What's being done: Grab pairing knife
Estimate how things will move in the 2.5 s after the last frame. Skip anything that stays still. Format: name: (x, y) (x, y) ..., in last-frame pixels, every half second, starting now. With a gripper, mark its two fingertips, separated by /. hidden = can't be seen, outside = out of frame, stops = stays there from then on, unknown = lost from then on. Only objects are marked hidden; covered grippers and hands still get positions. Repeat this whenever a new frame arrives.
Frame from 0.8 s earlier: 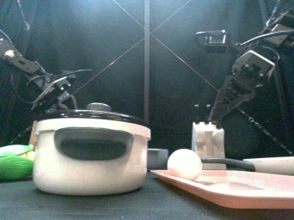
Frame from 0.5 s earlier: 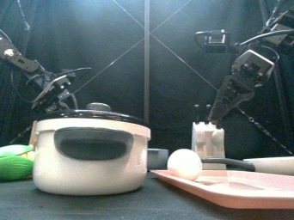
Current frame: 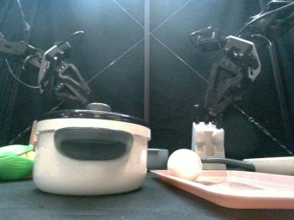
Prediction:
left gripper: (90, 92)/(86, 102) (92, 77)/(90, 90) (91, 71)/(90, 85) (90, 69)/(90, 84) (90, 70)/(89, 84) (89, 71)/(88, 86)
right gripper: (206, 108)/(213, 115) (214, 107)/(228, 113) (221, 109)/(238, 111) (217, 116)/(232, 118) (212, 120)/(229, 122) (215, 122)/(222, 123)

